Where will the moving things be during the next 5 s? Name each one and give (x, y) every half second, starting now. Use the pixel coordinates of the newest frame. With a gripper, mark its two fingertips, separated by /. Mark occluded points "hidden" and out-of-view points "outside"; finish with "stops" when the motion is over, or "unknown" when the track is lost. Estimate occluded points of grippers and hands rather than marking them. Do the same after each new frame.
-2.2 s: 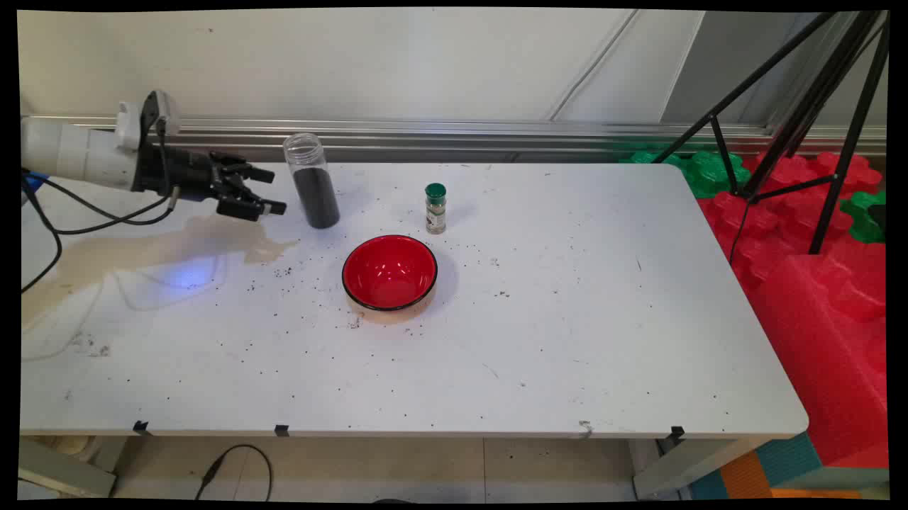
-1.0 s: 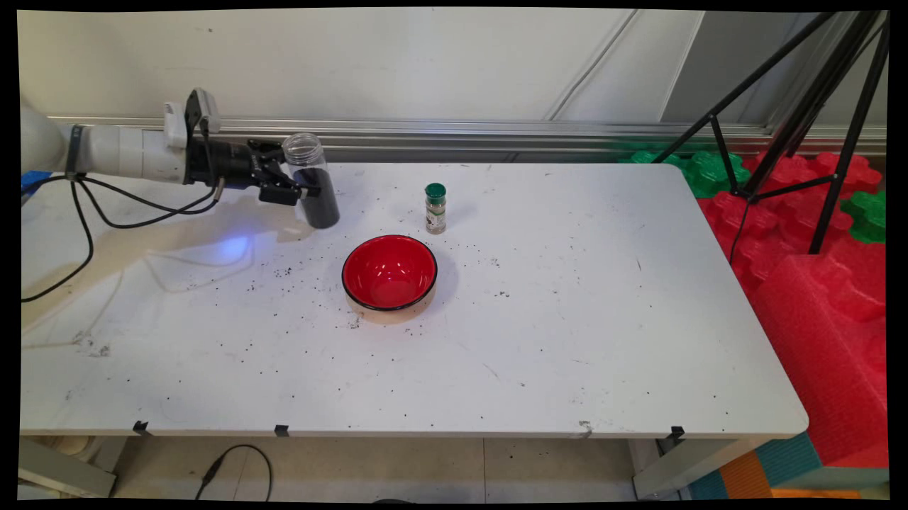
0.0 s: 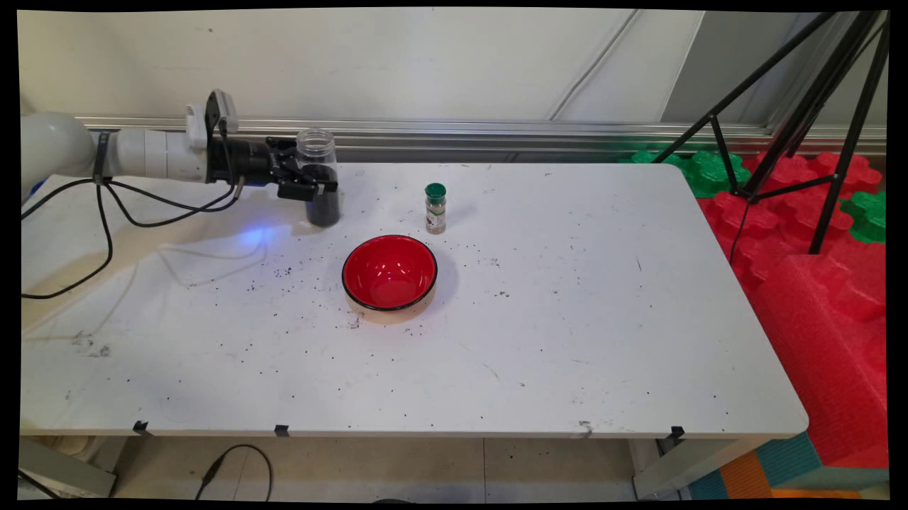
clear jar of black grains: (319, 178) (321, 178) (322, 176) (325, 169) (332, 158) (338, 147) (346, 138) (355, 134) (364, 131) (367, 139) (368, 146)
black two-finger gripper: (338, 186)/(326, 156) (339, 183)/(331, 163) (341, 180)/(332, 161) (344, 174)/(335, 154) (351, 163)/(342, 143) (358, 153)/(349, 132) (365, 145)/(357, 123) (374, 143)/(366, 117) (382, 143)/(375, 113) (386, 155)/(380, 121) (386, 164)/(382, 129)

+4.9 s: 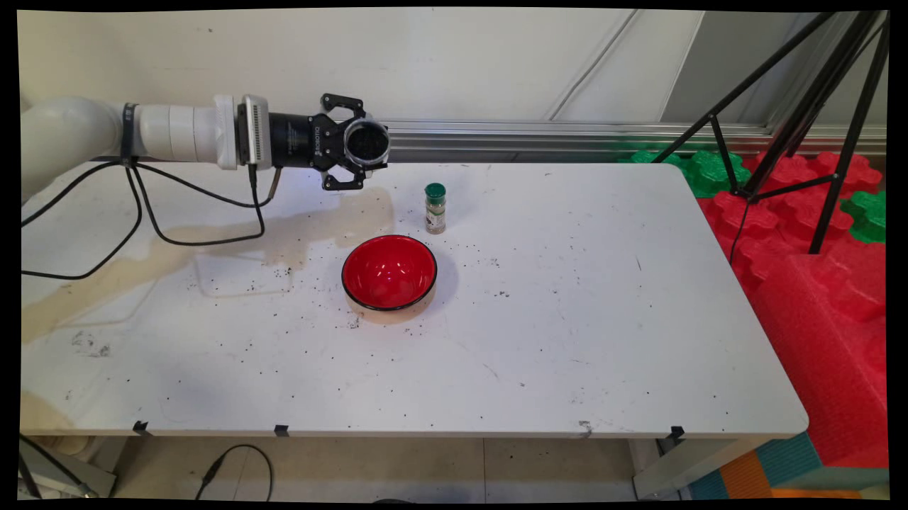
clear jar of black grains: (367, 144) (369, 153) (369, 160) (370, 166) (371, 167) (372, 167) stops
black two-finger gripper: (386, 163)/(382, 127) (387, 172)/(385, 136) (389, 175)/(387, 145) (389, 177)/(389, 155) (389, 178)/(391, 159) (390, 178)/(392, 162) (390, 179)/(393, 165) (392, 180)/(395, 168) (393, 180)/(396, 171) stops

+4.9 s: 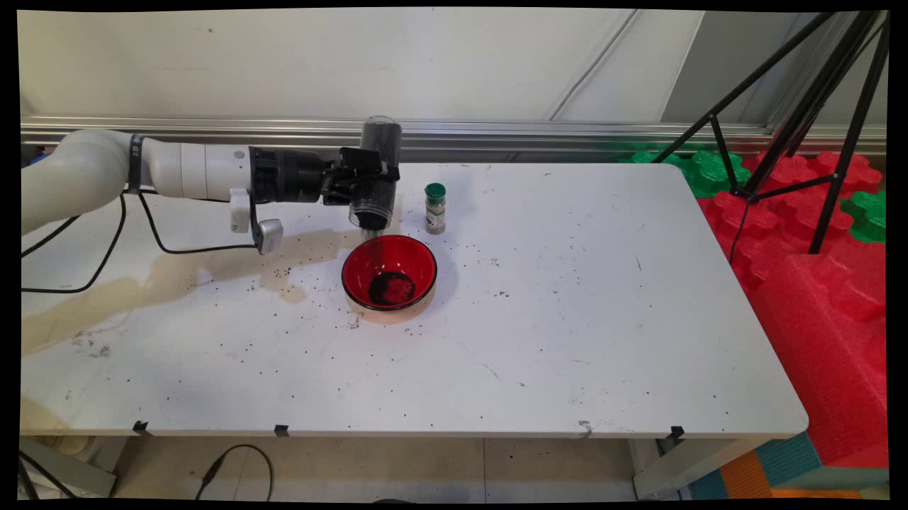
black two-finger gripper: (396, 181)/(399, 174) (396, 181)/(399, 176) (396, 183)/(399, 177) (395, 183)/(398, 178) (394, 183)/(397, 179) (394, 184)/(397, 180) (394, 185)/(397, 180) (393, 187)/(396, 178) (388, 189)/(392, 173) (386, 188)/(388, 162) (383, 182)/(384, 148)

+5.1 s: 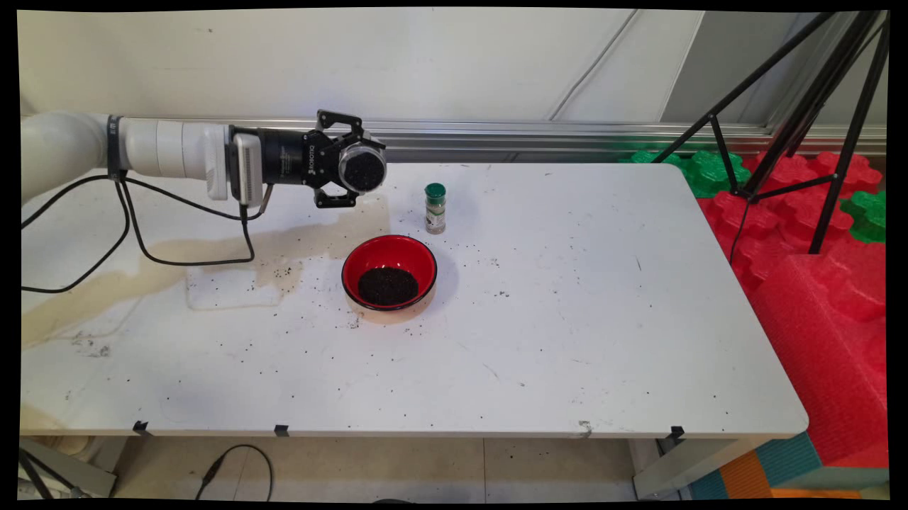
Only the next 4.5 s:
clear jar of black grains: (363, 164) (362, 157) (363, 152) (365, 147) (368, 144) (372, 152) (376, 159) (381, 167) (385, 173) (387, 178)
black two-finger gripper: (383, 181)/(383, 146) (382, 177)/(380, 140) (384, 169)/(379, 136) (387, 159)/(380, 132) (389, 152)/(381, 130) (392, 157)/(384, 137) (395, 161)/(388, 144) (400, 168)/(394, 151) (404, 176)/(398, 158) (405, 181)/(400, 163)

